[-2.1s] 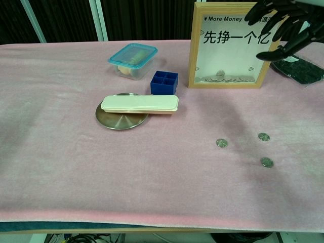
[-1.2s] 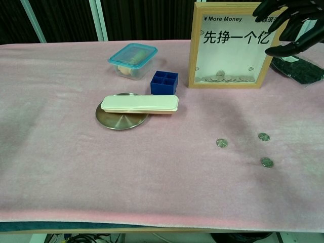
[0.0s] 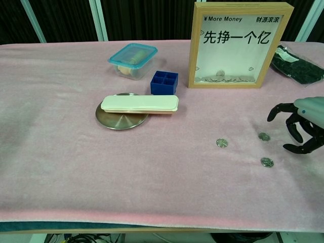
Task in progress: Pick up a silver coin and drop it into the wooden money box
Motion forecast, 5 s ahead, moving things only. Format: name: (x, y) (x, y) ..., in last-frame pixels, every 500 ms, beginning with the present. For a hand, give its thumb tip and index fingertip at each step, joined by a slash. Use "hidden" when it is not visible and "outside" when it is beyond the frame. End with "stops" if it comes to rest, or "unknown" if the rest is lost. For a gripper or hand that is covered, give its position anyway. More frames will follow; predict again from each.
five-fingered robot hand: (283, 146)/(268, 120) (279, 147)/(267, 128) (274, 146)/(264, 131) (271, 145)/(261, 131) (269, 146)/(261, 132) (269, 146)/(260, 133) (269, 147)/(261, 135) (269, 147)/(261, 135) (268, 145)/(262, 136) (266, 141)/(262, 135) (265, 138)/(263, 133)

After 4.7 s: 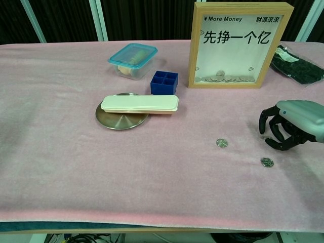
silver coin: (266, 138) (266, 136) (266, 134) (264, 130) (256, 80) (233, 4) hidden hidden hidden hidden hidden
five-fingered robot hand: (266, 140)/(262, 134) (264, 137)/(263, 133) (263, 136)/(265, 133) (261, 132)/(262, 129) (253, 81)/(255, 78) (230, 6)/(232, 2) outside outside outside outside (237, 1)/(240, 0)

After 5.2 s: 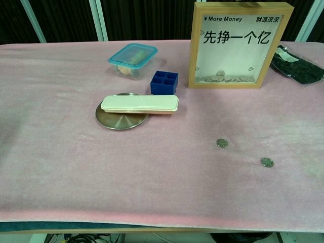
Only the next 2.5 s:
silver coin: hidden (242, 1) (244, 2) (240, 18) (218, 78) (218, 78)

